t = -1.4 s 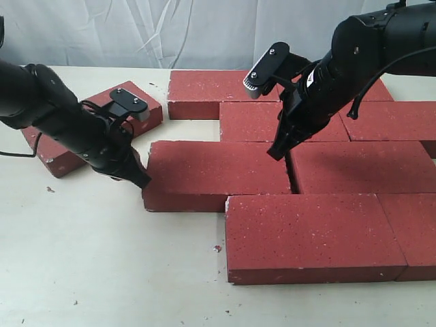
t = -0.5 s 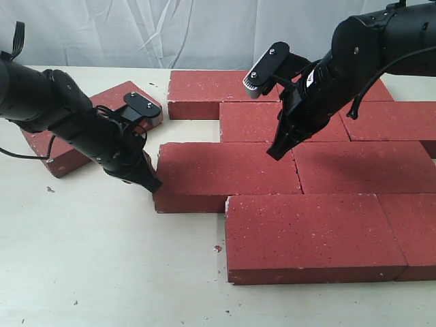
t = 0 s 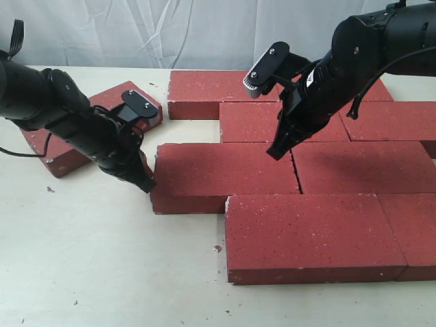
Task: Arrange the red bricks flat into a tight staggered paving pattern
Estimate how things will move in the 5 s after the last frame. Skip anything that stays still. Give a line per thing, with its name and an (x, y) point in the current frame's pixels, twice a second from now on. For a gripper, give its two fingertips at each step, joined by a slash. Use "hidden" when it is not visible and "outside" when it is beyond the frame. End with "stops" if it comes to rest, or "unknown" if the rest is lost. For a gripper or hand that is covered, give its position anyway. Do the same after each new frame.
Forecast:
red brick: (92, 128) (92, 128) (92, 128) (92, 128) (92, 128) (92, 128) (92, 128) (91, 130) (88, 133) (86, 136) (85, 137)
robot's left gripper: (152, 180)/(152, 180) (147, 159)/(148, 159) (123, 141)/(123, 142) (7, 107)/(8, 107) (0, 42)/(1, 42) (86, 57)/(86, 58) (116, 68)/(117, 68) (122, 78)/(123, 78) (129, 84)/(129, 84) (138, 96)/(138, 96) (139, 91)/(139, 91)
robot's right gripper: (282, 135)/(282, 135) (280, 135)/(280, 135) (258, 165)/(258, 165) (158, 66)/(158, 66) (199, 103)/(199, 103) (234, 128)/(234, 128) (234, 128)/(234, 128) (233, 127)/(233, 127) (232, 124)/(232, 124) stops

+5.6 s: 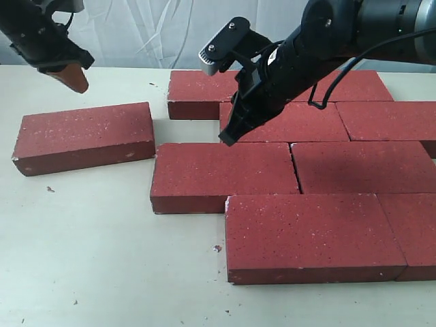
red brick: (84, 138) (84, 138) (84, 138) (84, 138) (90, 137) (94, 135) (94, 135) (94, 135) (90, 135) stops
robot's left gripper: (86, 89)/(86, 89) (51, 116)/(51, 116) outside (2, 140)/(2, 140) (28, 129)/(29, 129) (32, 126)/(32, 126) (14, 133)/(15, 133) (19, 133)/(19, 133) (28, 128)/(28, 129) (35, 129)/(35, 129) (39, 121)/(39, 122)
robot's right gripper: (231, 122)/(231, 122) (231, 122)/(231, 122) (229, 121)/(229, 121) (226, 125)/(226, 125) (223, 120)/(223, 120) (182, 101)/(182, 101) (171, 117)/(171, 117) (171, 131)/(171, 131) (157, 134)/(157, 134) (169, 139)/(169, 139) (178, 137)/(178, 137)

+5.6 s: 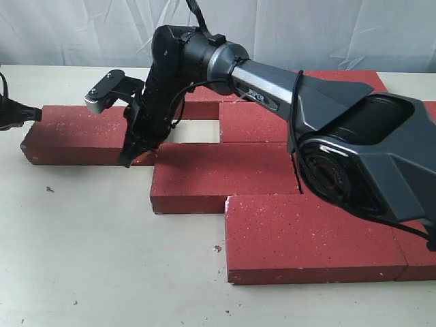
red brick: (90, 136) (94, 133) (101, 128) (103, 127) (103, 127) (103, 127) (102, 126) (102, 127) (102, 131) stops
robot's left gripper: (25, 121)/(25, 121) (42, 129)/(42, 129) (37, 130)/(37, 130) (37, 130)/(37, 130) (38, 129)/(38, 129) (46, 128)/(46, 128) (45, 128)/(46, 128) (44, 132)/(44, 132) (29, 127)/(30, 127) (45, 129)/(45, 129) (45, 128)/(46, 128)
robot's right gripper: (131, 159)/(131, 159) (136, 150)/(136, 150) (133, 146)/(133, 146) (172, 101)/(172, 101) (173, 115)/(173, 115) (170, 119)/(170, 119) (169, 124)/(169, 124) (169, 136)/(169, 136) (178, 114)/(178, 114) (173, 119)/(173, 119) (169, 127)/(169, 127)

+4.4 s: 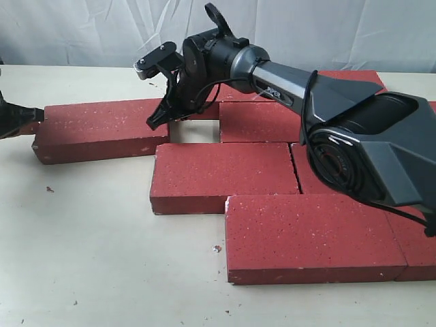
red brick: (102, 131) (101, 131) (93, 133) (94, 132) (95, 132) (95, 131) (96, 131) (97, 131) (101, 132) (110, 133) (112, 133)
robot's left gripper: (44, 129)/(44, 129) (45, 128)/(46, 128) (39, 130)/(39, 130) (37, 127)/(38, 127) (36, 127)/(36, 127) (35, 126)/(35, 126) (32, 123)/(33, 123) (41, 123)/(41, 123) (44, 122)/(44, 122) (55, 122)/(55, 122) (56, 121)/(56, 121)
robot's right gripper: (175, 118)/(175, 118) (169, 126)/(169, 126) (161, 130)/(161, 130) (157, 123)/(157, 123) (129, 150)/(129, 150) (130, 146)/(130, 146) (169, 107)/(169, 107) (166, 123)/(166, 123) (167, 131)/(167, 131) (179, 131)/(179, 131) (201, 114)/(201, 114)

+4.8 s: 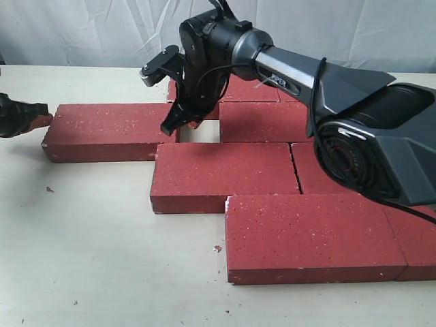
red brick: (112, 133) (112, 133) (112, 133) (112, 133) (112, 133) (112, 133) (123, 132) (135, 131) (145, 131) (155, 131) (155, 131)
robot's left gripper: (56, 120)/(57, 120) (49, 111)/(49, 111) (61, 107)/(62, 107) (41, 85)/(41, 85) (4, 99)/(4, 99) (11, 119)/(12, 119) (59, 125)/(59, 125) (78, 123)/(78, 123) (96, 122)/(96, 122) stops
robot's right gripper: (192, 125)/(192, 125) (215, 112)/(215, 112) (277, 106)/(277, 106) (273, 104)/(273, 104) stops

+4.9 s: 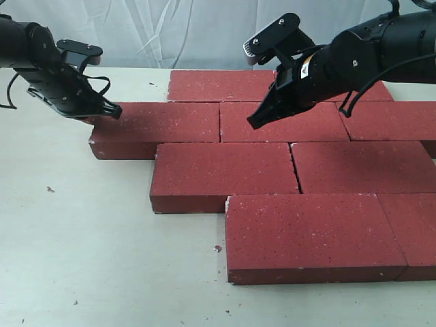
robot's left gripper: (99, 122)/(99, 122) (88, 120)/(88, 120) (68, 110)/(68, 110) (38, 98)/(39, 98) (9, 72)/(10, 72) outside outside outside outside outside outside
robot's right gripper: (272, 104)/(272, 104) (272, 104)/(272, 104) (267, 96)/(267, 96) (336, 91)/(336, 91) outside outside outside outside outside outside outside

